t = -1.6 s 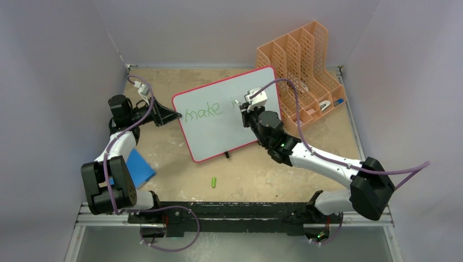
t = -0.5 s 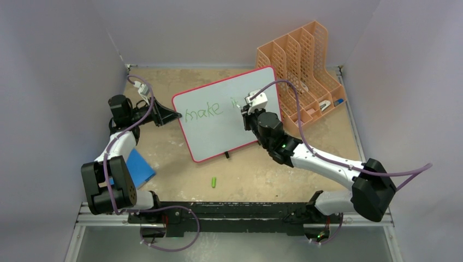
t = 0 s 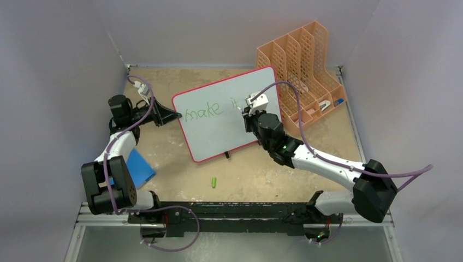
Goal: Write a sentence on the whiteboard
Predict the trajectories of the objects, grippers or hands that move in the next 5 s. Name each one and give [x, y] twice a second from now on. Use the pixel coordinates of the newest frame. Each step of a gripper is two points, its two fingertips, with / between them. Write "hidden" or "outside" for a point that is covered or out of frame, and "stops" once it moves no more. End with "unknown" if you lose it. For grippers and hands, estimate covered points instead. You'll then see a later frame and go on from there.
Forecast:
white marker with green ink: [245, 114] [247, 114] [248, 112] [248, 110] [238, 123] [228, 136] [224, 138] [224, 139] [222, 138] stops
robot's right gripper: [244, 111]/[245, 110] [247, 110]/[249, 110] [248, 109]/[249, 108] [247, 107]/[249, 107] [234, 121]/[236, 120] [224, 137]/[226, 136] [222, 136]/[224, 135] [221, 136]/[223, 135] [220, 136]/[221, 135] stops

